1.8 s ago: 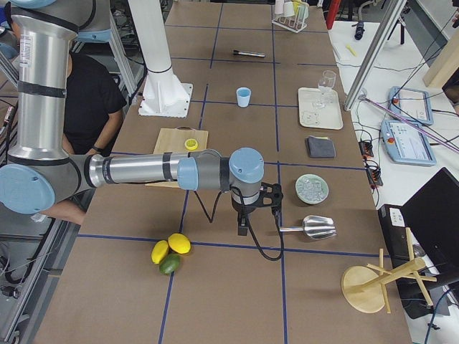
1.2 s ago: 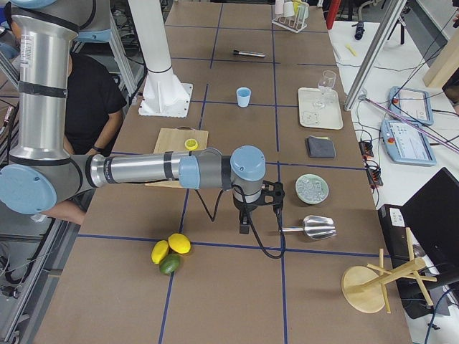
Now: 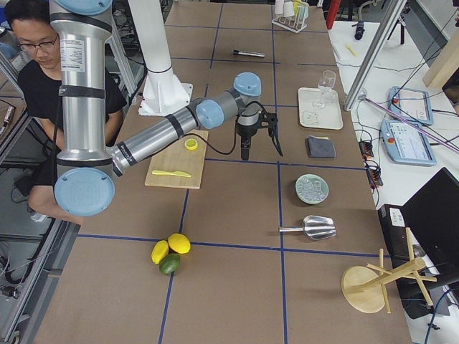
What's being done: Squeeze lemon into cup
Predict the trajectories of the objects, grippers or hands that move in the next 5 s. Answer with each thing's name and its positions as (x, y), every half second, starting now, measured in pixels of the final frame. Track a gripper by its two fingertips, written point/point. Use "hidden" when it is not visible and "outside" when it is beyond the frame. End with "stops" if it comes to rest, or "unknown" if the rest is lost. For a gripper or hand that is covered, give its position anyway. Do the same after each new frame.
robot's right gripper: (246, 141)/(245, 158) (231, 122)/(228, 137) (219, 117)/(216, 131) (207, 121)/(204, 135) (202, 130)/(199, 144) (195, 133)/(192, 147) (194, 138)/(191, 151) (192, 137)/(189, 150) (192, 139)/(189, 150) (193, 139)/(190, 148) (192, 138)/(191, 144)

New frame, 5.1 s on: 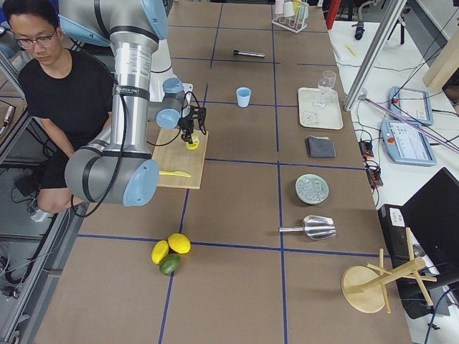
yellow lemon slice: (194, 139) (197, 133) (201, 127) (214, 111) (229, 91) (241, 83) (250, 80) (249, 83) (248, 86) (244, 91) hidden
robot's right gripper: (192, 138)/(191, 143) (192, 135)/(191, 141) (197, 126)/(195, 133) (209, 117)/(207, 123) (227, 89)/(225, 95) (244, 77)/(242, 82) (250, 78)/(248, 82) (248, 82)/(246, 86) (248, 85)/(245, 89) stops

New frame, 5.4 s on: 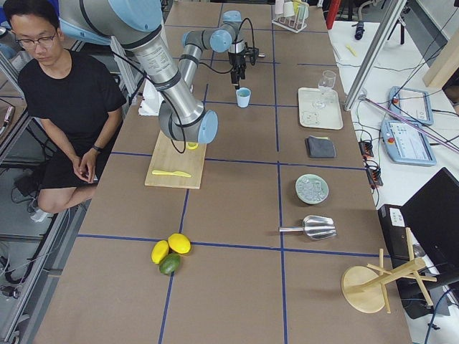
robot's left gripper: outside outside/(267, 4) (261, 26)/(258, 32) (254, 39)/(252, 45) (253, 48)/(251, 55) stops
robot's right gripper: (243, 80)/(238, 89) (246, 89)/(243, 100) (253, 105)/(252, 117) (255, 116)/(257, 131) (257, 117)/(259, 133) stops

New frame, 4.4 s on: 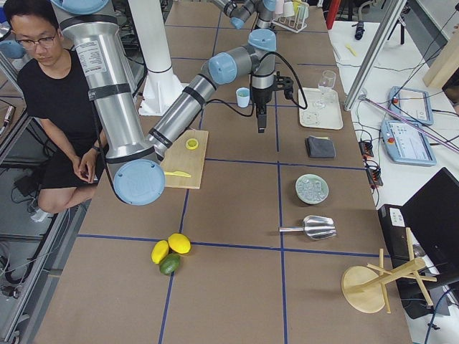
steel muddler with black tip: hidden hidden hidden hidden hidden hidden hidden (284, 32) (278, 36) (271, 42) (263, 49)
robot's left gripper: (252, 50)/(251, 55) (252, 50)/(251, 55) (252, 51)/(251, 56) (253, 51)/(252, 56) (253, 53)/(252, 55) (258, 46)/(257, 48) (277, 33)/(276, 36) (284, 30)/(283, 33) (282, 34)/(280, 35) (278, 35)/(276, 36) (267, 43)/(264, 44)
robot's right gripper: (259, 116)/(261, 132) (259, 117)/(261, 132) (260, 116)/(261, 132) (260, 116)/(261, 132) (260, 116)/(261, 132) (260, 116)/(262, 132) (259, 115)/(261, 131) (259, 118)/(260, 134) (259, 137)/(261, 156) (259, 178)/(262, 202) (259, 213)/(262, 239)

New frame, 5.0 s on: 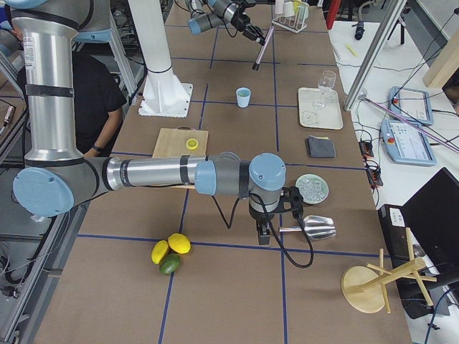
steel muddler with black tip: (263, 48) (258, 58) (252, 68) (250, 75) (250, 80) (249, 81) (248, 79) (247, 77) (256, 65) (267, 52) (275, 43)
robot's left gripper: (267, 43)/(265, 44) (259, 53)/(257, 55) (252, 65)/(250, 67) (252, 69)/(250, 71) (253, 74)/(251, 76) (250, 78)/(248, 81) (248, 80)/(246, 82) (249, 74)/(246, 76) (255, 58)/(252, 60) (271, 47)/(268, 49) (279, 39)/(277, 41)

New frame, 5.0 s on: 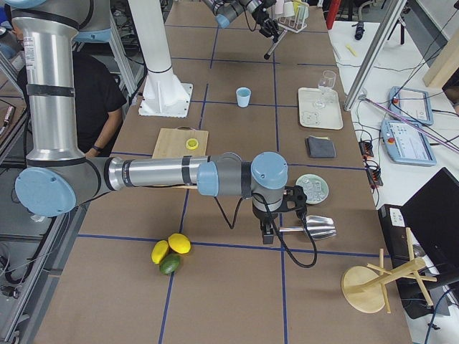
steel muddler with black tip: (276, 44) (263, 39) (253, 36) (249, 39) (250, 42) (251, 46) stops
robot's left gripper: (279, 40)/(277, 42) (268, 34)/(266, 35) (257, 32)/(255, 34) (253, 38)/(252, 40) (255, 43)/(254, 46) (255, 44)/(255, 47) (256, 41)/(256, 49) (265, 35)/(264, 44) (281, 10)/(278, 18) outside/(266, 3) outside
robot's right gripper: (263, 212)/(266, 238) (263, 211)/(266, 237) (263, 210)/(266, 236) (263, 210)/(266, 236) (264, 209)/(267, 235) (264, 209)/(267, 235) (264, 209)/(267, 235) (260, 213)/(263, 239) (254, 219)/(255, 245) stops

